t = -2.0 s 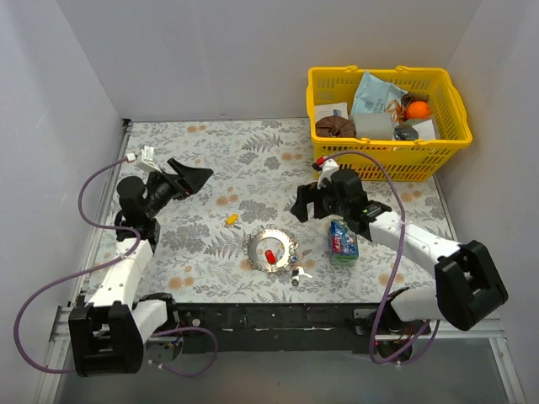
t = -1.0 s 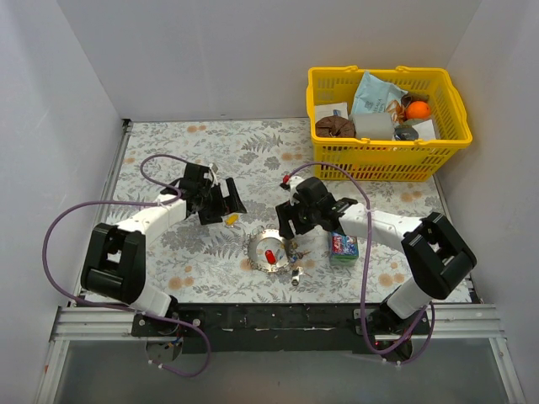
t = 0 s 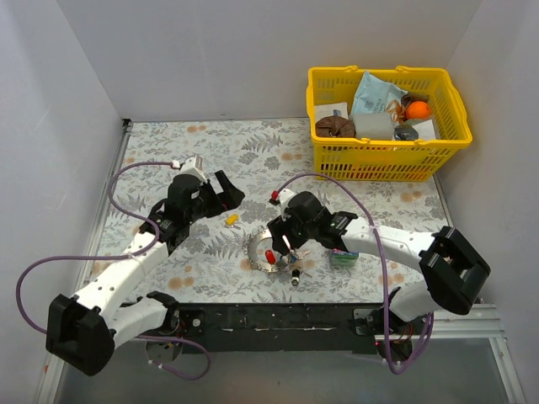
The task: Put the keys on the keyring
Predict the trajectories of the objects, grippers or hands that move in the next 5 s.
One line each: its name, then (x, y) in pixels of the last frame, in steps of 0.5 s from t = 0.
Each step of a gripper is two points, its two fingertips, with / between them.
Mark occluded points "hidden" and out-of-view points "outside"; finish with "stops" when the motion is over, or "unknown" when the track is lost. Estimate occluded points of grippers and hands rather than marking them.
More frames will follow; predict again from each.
robot's left gripper: (218, 202)/(243, 193) (217, 223)/(243, 214) (215, 227)/(241, 219) (211, 230)/(238, 222) (207, 228)/(234, 220) (204, 227)/(231, 217) (198, 221)/(226, 210) (196, 217)/(223, 204) (201, 213)/(228, 201) (210, 214)/(236, 203) (223, 232)/(245, 223)
robot's right gripper: (273, 248)/(287, 236) (255, 262)/(265, 249) (256, 264)/(262, 256) (257, 269)/(263, 262) (255, 269)/(261, 261) (255, 263)/(255, 263) (251, 258)/(251, 258) (243, 259)/(249, 250) (244, 269)/(254, 250) (281, 236)/(295, 226) (294, 240)/(307, 234)

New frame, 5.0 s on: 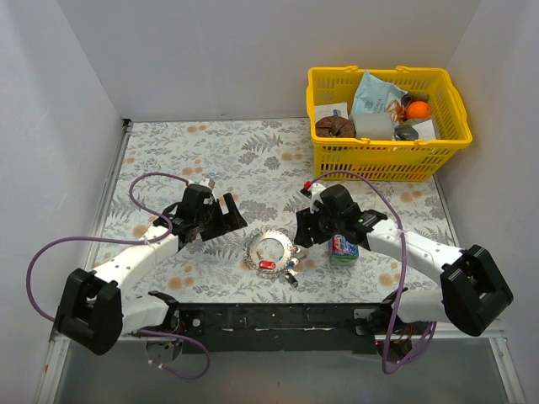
robot's left gripper: (224, 232)/(246, 224) (237, 234)/(259, 227) (238, 233)/(261, 226) (239, 232)/(262, 225) (238, 231)/(262, 224) (238, 231)/(261, 224) (236, 230)/(260, 223) stops
robot's right gripper: (294, 241)/(307, 235) (285, 262)/(293, 256) (288, 263)/(292, 261) (290, 262)/(291, 261) (287, 262)/(291, 259) (289, 258)/(291, 257) (286, 257)/(286, 257) (285, 256)/(285, 256) (292, 255)/(292, 255) (290, 246)/(290, 246) (290, 248)/(293, 245)

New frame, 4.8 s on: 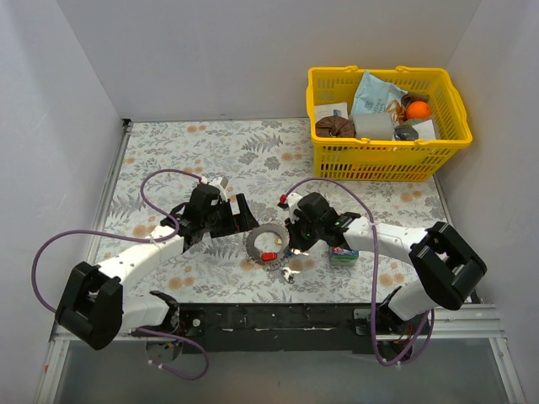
metal keyring disc with attached keys: (269, 244) (269, 245) (269, 245) (269, 245) (269, 245) (269, 243) (269, 241) (267, 235) (262, 229) (259, 225) (263, 237)
robot's left gripper: (234, 230)/(258, 224) (232, 231)/(257, 225) (232, 231)/(257, 225) (231, 231)/(257, 225) (231, 231)/(257, 225) (231, 231)/(257, 225) (232, 232)/(257, 226) (234, 232)/(259, 227) (241, 209)/(267, 206) (249, 197)/(267, 196) (256, 207)/(259, 207)
robot's right gripper: (290, 245)/(290, 245) (287, 246)/(295, 239) (289, 244)/(296, 240) (291, 252)/(295, 250) (292, 254)/(295, 253) (292, 251)/(292, 251) (293, 246)/(293, 246) (287, 219)/(287, 219) (291, 208)/(299, 204) (295, 236)/(295, 236) (285, 246)/(285, 246)

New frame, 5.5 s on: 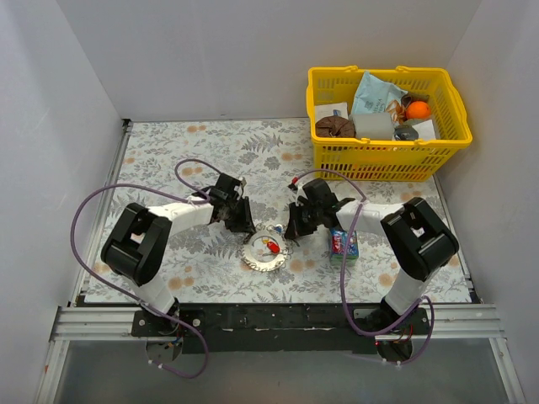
metal keyring disc with attached keys: (266, 250) (269, 252) (269, 252) (269, 252) (269, 252) (269, 252) (268, 253) (269, 255) (273, 260) stops
robot's left gripper: (251, 231)/(255, 230) (237, 231)/(255, 227) (242, 216)/(261, 214) (248, 221)/(265, 220) (235, 219)/(252, 213) (232, 217)/(246, 208) (232, 218)/(246, 209) (226, 222)/(242, 215) (222, 227)/(238, 221) (229, 230)/(246, 227) (244, 231)/(262, 232)
robot's right gripper: (285, 236)/(285, 236) (284, 231)/(284, 231) (292, 221)/(292, 221) (294, 227)/(294, 227) (258, 228)/(264, 223) (257, 230)/(260, 228) (256, 232)/(256, 232) (256, 230)/(256, 230) (259, 240)/(261, 237) (262, 223)/(269, 212) (280, 224)/(289, 216)

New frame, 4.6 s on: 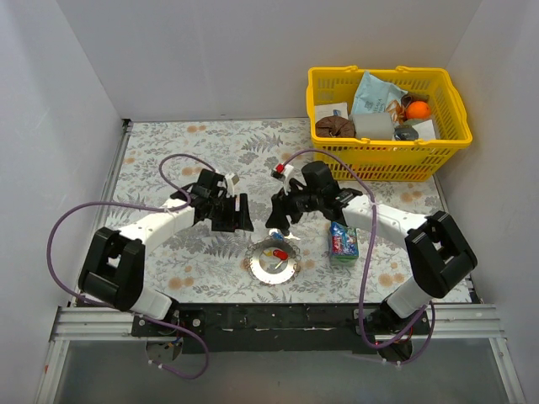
metal keyring disc with attached keys: (274, 261) (274, 261) (274, 261) (274, 261) (273, 262) (268, 256) (268, 243) (262, 235) (258, 231) stops
robot's left gripper: (235, 230)/(253, 229) (249, 231)/(267, 233) (256, 235)/(273, 239) (256, 235)/(273, 237) (258, 244)/(275, 245) (254, 239)/(270, 240) (245, 244)/(262, 243) (243, 249)/(261, 248) (232, 212)/(246, 209) (238, 210)/(239, 210) (239, 219)/(240, 219)
robot's right gripper: (265, 225)/(273, 215) (287, 222)/(296, 216) (295, 225)/(304, 220) (291, 260)/(300, 254) (293, 273)/(300, 269) (289, 267)/(289, 267) (290, 233)/(290, 233) (278, 218)/(278, 218) (278, 216)/(286, 211) (282, 250)/(291, 245) (269, 247)/(279, 243)

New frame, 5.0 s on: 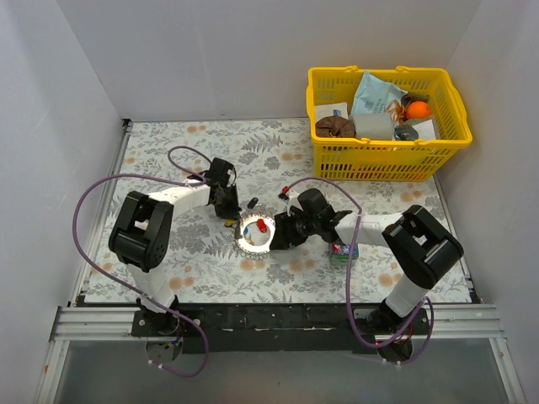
metal keyring disc with attached keys: (257, 233) (270, 245) (274, 247) (275, 247) (275, 247) (275, 247) (275, 247) (273, 243) (264, 237) (256, 235) (255, 237)
robot's left gripper: (239, 219)/(240, 219) (244, 244)/(245, 244) (247, 233)/(249, 232) (235, 223)/(261, 217) (228, 219)/(253, 210) (227, 225)/(252, 217) (226, 229)/(251, 221) (230, 227)/(253, 222) (243, 218)/(259, 219) (255, 213)/(261, 220) (262, 216)/(265, 221)
robot's right gripper: (269, 247)/(279, 243) (271, 231)/(282, 227) (276, 225)/(287, 218) (276, 265)/(281, 257) (276, 274)/(281, 265) (280, 268)/(280, 268) (281, 267)/(281, 267) (281, 260)/(281, 260) (274, 243)/(274, 243) (266, 226)/(266, 226) (266, 225)/(266, 225)

